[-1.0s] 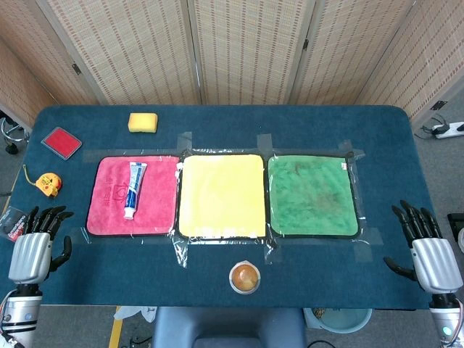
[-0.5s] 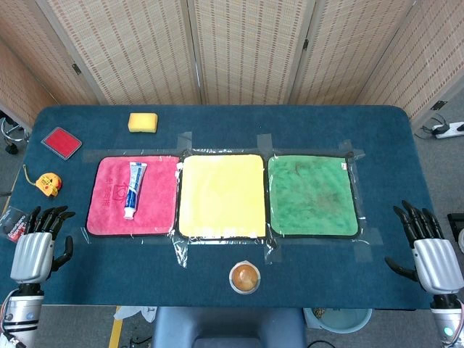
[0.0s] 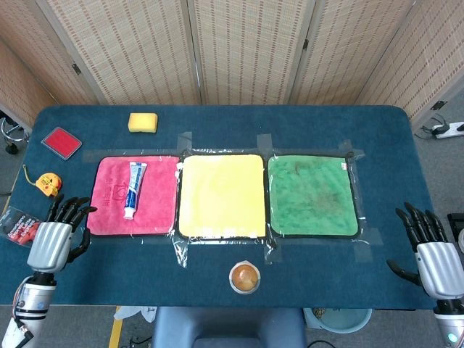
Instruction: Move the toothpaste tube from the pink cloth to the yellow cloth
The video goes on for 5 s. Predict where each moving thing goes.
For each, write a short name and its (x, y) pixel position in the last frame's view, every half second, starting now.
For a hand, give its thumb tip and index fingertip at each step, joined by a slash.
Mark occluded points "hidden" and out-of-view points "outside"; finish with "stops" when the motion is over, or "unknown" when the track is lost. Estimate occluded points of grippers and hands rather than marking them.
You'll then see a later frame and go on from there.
blue and white toothpaste tube: (134, 189) (134, 189) (134, 189) (134, 189) (134, 189) (134, 189) (135, 190) (155, 189) (170, 184) stops
left robot hand: (87, 228)/(96, 209) (108, 208)/(120, 192) (110, 190)/(120, 168) (99, 188)/(115, 155) (112, 187)/(126, 165) (122, 189)/(135, 164) (138, 191)/(153, 167) (162, 193)/(179, 171) (175, 191)/(195, 168) (149, 184)/(168, 156) (160, 178)/(174, 153)
right robot hand: (387, 261)/(397, 210) (390, 264)/(400, 212) (391, 265)/(401, 212) (390, 264)/(399, 212) (389, 265)/(397, 212) (388, 265)/(395, 212) (389, 265)/(397, 212) (390, 266)/(399, 213) (392, 265)/(402, 213) (391, 266)/(401, 213) (395, 268)/(405, 215)

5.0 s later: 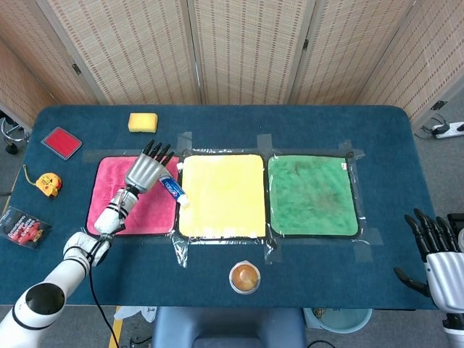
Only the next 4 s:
blue and white toothpaste tube: (170, 184) (170, 184) (190, 187) (201, 192) (203, 195) (203, 195) (210, 198) (221, 203) (220, 203)
left robot hand: (160, 178)/(174, 153) (166, 181)/(180, 158) (191, 191)/(209, 170) (212, 202)/(232, 182) (194, 196)/(211, 175) (186, 190)/(200, 168) (201, 193)/(217, 170) (210, 196)/(228, 172) (196, 188)/(213, 159)
right robot hand: (394, 268)/(405, 215) (396, 270)/(408, 217) (398, 270)/(411, 217) (399, 269)/(412, 217) (398, 270)/(411, 217) (400, 271)/(414, 218) (403, 272)/(417, 219) (403, 272)/(416, 219) (399, 270)/(410, 217)

